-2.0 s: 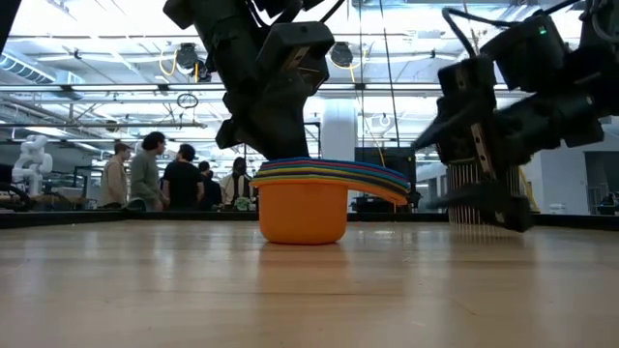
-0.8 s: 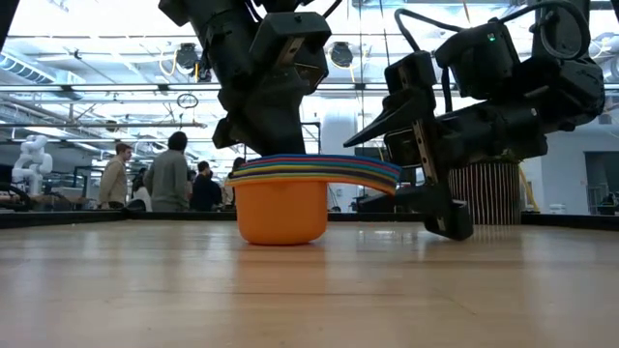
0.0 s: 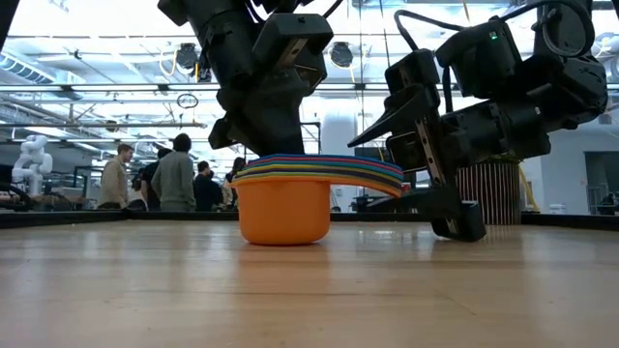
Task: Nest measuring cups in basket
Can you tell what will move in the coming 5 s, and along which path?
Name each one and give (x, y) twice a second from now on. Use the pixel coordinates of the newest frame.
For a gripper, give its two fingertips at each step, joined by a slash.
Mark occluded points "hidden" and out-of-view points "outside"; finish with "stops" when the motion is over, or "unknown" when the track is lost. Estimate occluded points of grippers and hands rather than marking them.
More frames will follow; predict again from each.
stack of colorful measuring cups: (297, 195) (292, 190) (293, 178) (303, 155) (321, 88) (340, 33) (345, 9) (345, 5) (340, 10) (339, 9) (339, 5)
robot's left gripper: (295, 177)/(301, 173) (293, 175)/(299, 170) (279, 133)/(285, 126) (266, 71)/(271, 64) (164, 39)/(167, 29) outside outside outside outside outside (167, 168)/(160, 159)
robot's right gripper: (341, 152)/(359, 205) (346, 164)/(354, 191) (341, 150)/(345, 167) (346, 122)/(348, 135) (376, 19)/(376, 33) outside outside outside outside outside outside

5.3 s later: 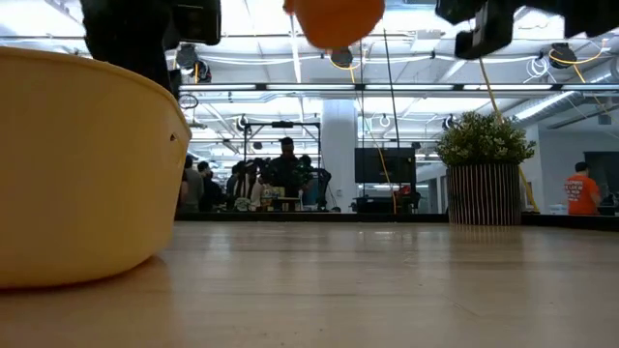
yellow plastic basket: (85, 167) (85, 167) (85, 167) (85, 167) (84, 167) (80, 167) (78, 167) (74, 168) (67, 169) stops
robot's left gripper: (180, 142)/(175, 124) (74, 85)/(79, 77) (72, 32)/(82, 14) (56, 18)/outside (56, 0)/outside outside outside outside outside outside outside

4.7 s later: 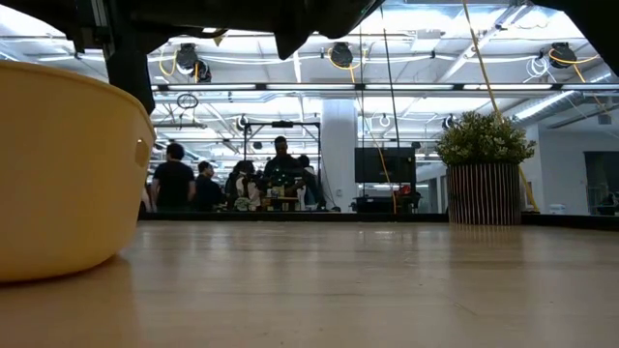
stack of colorful measuring cups: hidden hidden hidden hidden (12, 42) (14, 57) (15, 72) (26, 85) (38, 96) hidden hidden
yellow plastic basket: (67, 169) (67, 169) (67, 169) (67, 169) (67, 169) (67, 169) (67, 169) (73, 171) (82, 173) (87, 174) (87, 174)
robot's right gripper: outside outside outside outside/(4, 16) (6, 19)/(19, 45) (13, 35)/(38, 82) (28, 52)/(53, 97) (35, 58)/(63, 109) (42, 54)/(79, 121) (74, 54)/(108, 112) outside/(149, 40)

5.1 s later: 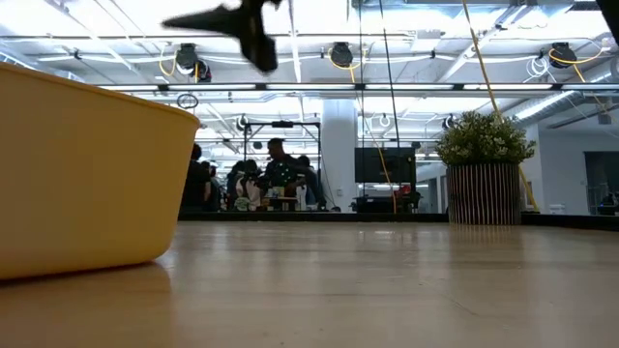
yellow plastic basket: (87, 174) (87, 174) (87, 174) (87, 174) (81, 173) (53, 166) (25, 159) (8, 155) (8, 155) (10, 159) (21, 176)
robot's left gripper: outside (24, 13)/outside outside outside (305, 79)/(305, 78) (214, 135)/(214, 135) (94, 100)/(93, 99) outside stops
robot's right gripper: outside/(169, 24) outside outside outside outside outside outside outside outside outside outside

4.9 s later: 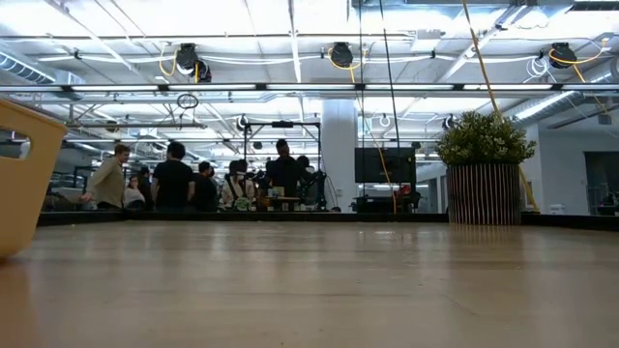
robot's left gripper: outside outside (139, 125)/(139, 124) outside outside outside outside (262, 20)/(262, 19) (233, 58)/(233, 58) (209, 61)/(209, 61) (200, 63)/(199, 62)
robot's right gripper: outside outside outside outside outside outside outside outside (437, 28)/(437, 28) (443, 62)/(443, 62) (471, 63)/(471, 63)

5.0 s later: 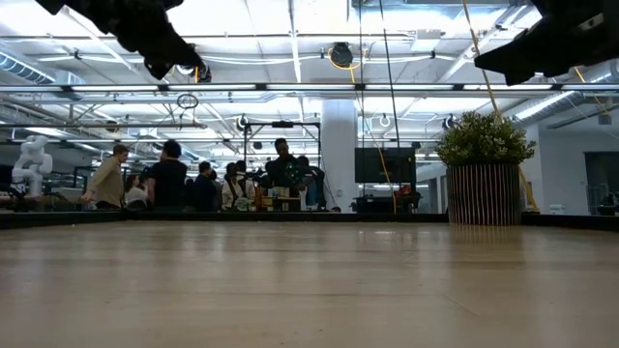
robot's left gripper: (200, 63)/(199, 62) (199, 78)/(198, 78) (204, 80)/(204, 80) (183, 75)/(183, 75) (176, 83)/(176, 83) (174, 103)/(174, 103) (164, 98)/(164, 98) (155, 85)/(155, 85) (142, 85)/(142, 85) (146, 90)/(146, 90) (147, 92)/(147, 92)
robot's right gripper: (471, 63)/(471, 63) (498, 60)/(498, 60) (484, 71)/(484, 71) stops

